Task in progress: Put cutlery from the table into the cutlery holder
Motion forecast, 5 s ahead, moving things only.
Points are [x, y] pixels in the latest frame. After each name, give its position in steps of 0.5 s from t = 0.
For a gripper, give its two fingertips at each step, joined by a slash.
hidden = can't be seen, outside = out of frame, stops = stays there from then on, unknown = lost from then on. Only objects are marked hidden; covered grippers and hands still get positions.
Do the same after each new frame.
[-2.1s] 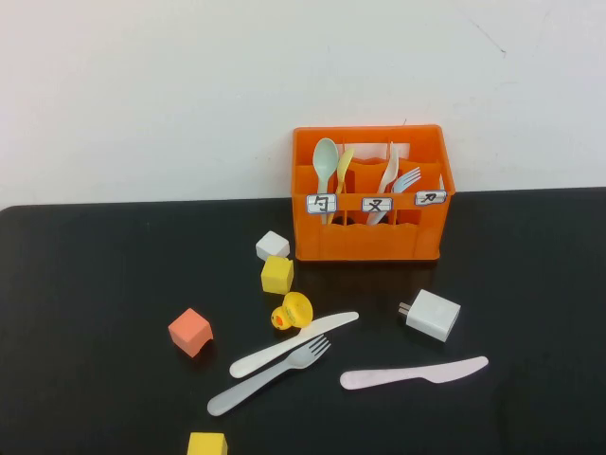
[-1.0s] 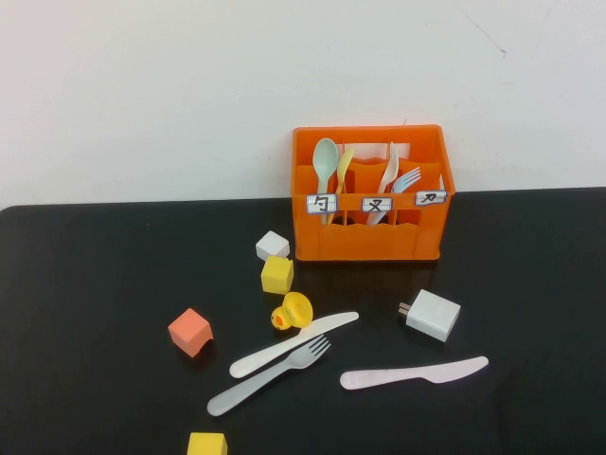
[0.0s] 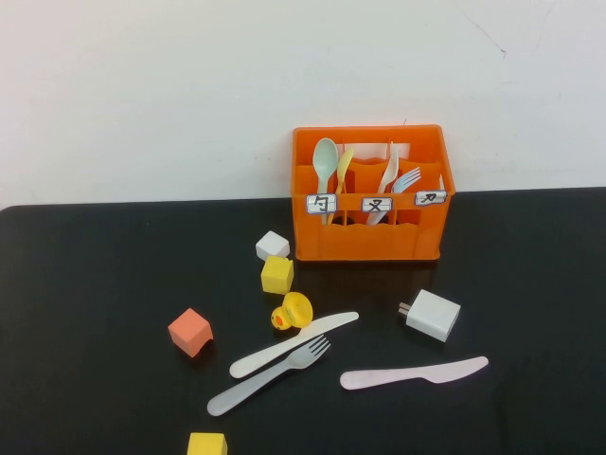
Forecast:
pink plastic knife: [417, 373] [417, 373] [417, 373] [417, 373] [417, 373] [417, 373] [417, 373] [417, 373] [417, 374] [424, 382] [439, 394]
robot's left gripper: outside outside outside [12, 379]/[12, 379] [164, 420]/[164, 420] [182, 420]/[182, 420] [182, 420]/[182, 420] [183, 421]/[183, 421] [188, 416]/[188, 416] [190, 418]/[190, 418] [181, 374]/[181, 374]
robot's right gripper: outside outside outside outside [548, 415]/[548, 415] [381, 368]/[381, 368] [341, 366]/[341, 366] [349, 373]/[349, 373] [352, 366]/[352, 366] [371, 407]/[371, 407] [416, 374]/[416, 374]

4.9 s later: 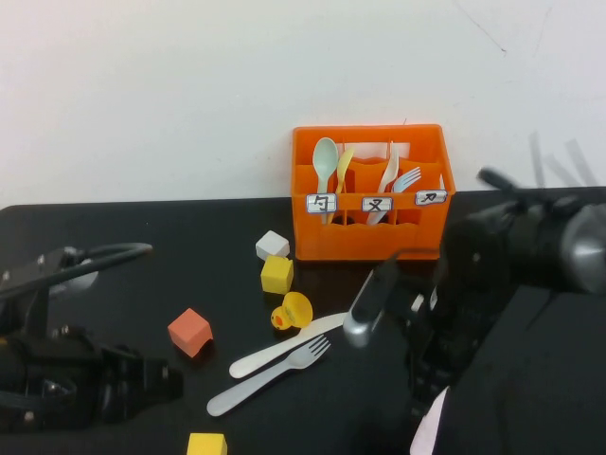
cream plastic knife: [292, 344] [292, 344] [292, 344] [289, 343] [287, 341] [285, 342] [296, 337] [311, 364] [314, 370] stops
robot's left gripper: [184, 385]/[184, 385] [212, 376]/[212, 376] [248, 344]/[273, 351] [259, 332]/[280, 349] [261, 345]/[279, 364] [264, 355]/[273, 364] [274, 347]/[284, 355] [308, 376]/[308, 377] [337, 375]/[337, 375] [314, 379]/[339, 379] [313, 403]/[346, 400]
robot's right gripper: [417, 394]/[417, 394] [438, 316]/[438, 316] [539, 414]/[539, 414] outside outside outside outside outside outside stops

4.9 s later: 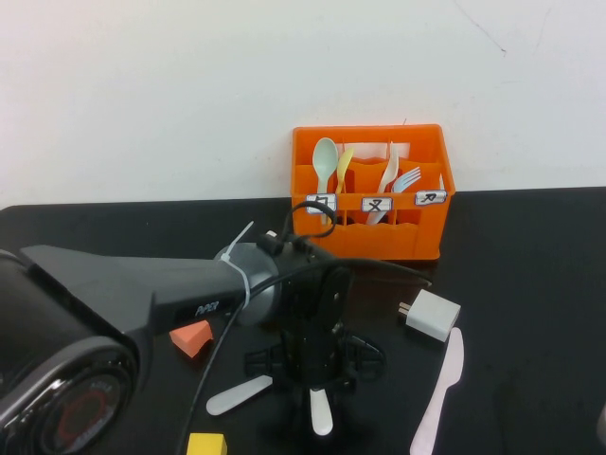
cream plastic knife: [314, 370] [317, 369] [321, 352] [320, 332] [352, 213] [414, 83] [457, 87] [451, 101] [422, 102] [424, 134] [426, 166]
robot's left gripper: [313, 403]/[345, 401] [322, 401]/[336, 400] [326, 384]/[340, 383] [326, 366]/[340, 364] [354, 254]/[370, 252] [422, 130]/[438, 129] [463, 132]/[478, 134] [447, 137]/[460, 140] [431, 116]/[444, 118] [433, 130]/[445, 132] [444, 151]/[456, 155]
robot's right gripper: outside outside outside outside outside outside stops

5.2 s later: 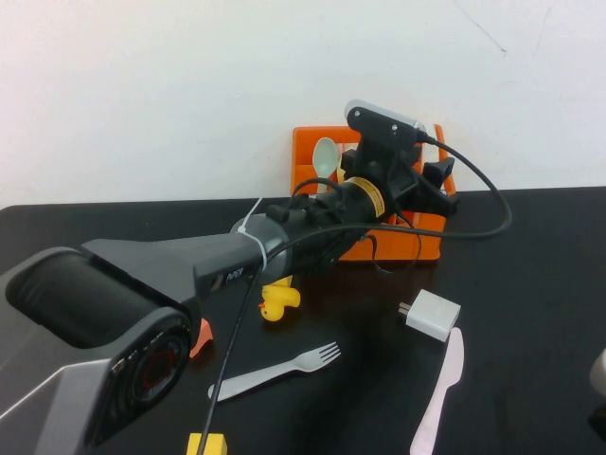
grey plastic fork: [276, 372] [276, 372] [276, 372] [276, 372] [276, 372] [276, 372] [275, 366] [282, 373] [307, 229] [314, 113] [346, 98]
robot's left gripper: [437, 150]/[465, 160] [409, 99]/[420, 103] [295, 207]/[295, 207] [283, 324]/[283, 324] [265, 336]/[295, 360] [259, 351]/[282, 378] [266, 374]/[272, 384] [273, 381]/[281, 390] [321, 272]/[332, 279] [291, 111]/[305, 111] [380, 102]/[394, 106]
robot's right gripper: [604, 430]/[604, 430] [596, 412]/[596, 412] [595, 409]/[595, 409] [602, 419]/[602, 419] outside outside outside outside outside outside outside

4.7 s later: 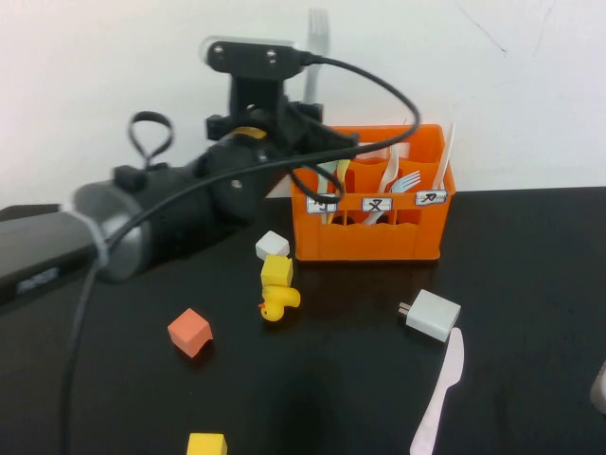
pink plastic knife: [439, 394] [439, 394] [439, 394] [439, 394] [439, 394] [439, 394] [439, 394] [439, 394] [439, 394] [439, 394] [455, 398]
grey plastic fork: [312, 87] [368, 105] [389, 126] [386, 149] [384, 173] [383, 189] [383, 194] stops
robot's left gripper: [317, 107]/[331, 107] [381, 107]/[394, 110] [410, 134]/[422, 139] [383, 142]/[406, 148] [377, 106]/[402, 110] [361, 142]/[361, 142] [273, 284]/[273, 284] [229, 419]/[229, 419] [249, 403]/[249, 403] [250, 406]/[250, 406] [250, 408]/[250, 408]
robot's right gripper: outside outside outside outside [595, 395]/[595, 395] [527, 380]/[527, 380] [423, 430]/[423, 430] [406, 446]/[406, 446] outside [406, 426]/[406, 426] [414, 440]/[414, 440]

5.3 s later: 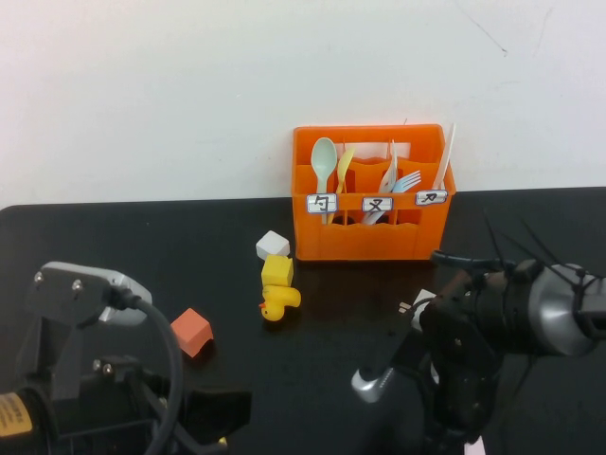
pink plastic knife: [467, 400] [467, 400] [467, 400] [468, 400] [467, 400] [466, 397] [461, 356] [431, 221] [423, 98] [423, 77] [409, 99]
white charger plug: [432, 316] [432, 316] [432, 316] [432, 316] [420, 311] [409, 306] stops
robot's left gripper: [250, 413]/[250, 413] [247, 436]/[247, 436] [240, 430]/[240, 430] [240, 423]/[240, 423] [240, 422]/[240, 422] [240, 420]/[240, 420] [245, 420]/[245, 420] [232, 393]/[232, 393] [175, 368]/[175, 368] [174, 363]/[174, 363] [173, 360]/[173, 360]
robot's right gripper: [453, 442]/[453, 442] [474, 401]/[483, 393] [460, 444]/[495, 430] [461, 450]/[493, 438] [472, 451]/[489, 444] [474, 450]/[490, 443] [472, 407]/[489, 400] [427, 279]/[443, 270] [411, 145]/[426, 139] [410, 131]/[424, 128] [406, 136]/[419, 131]

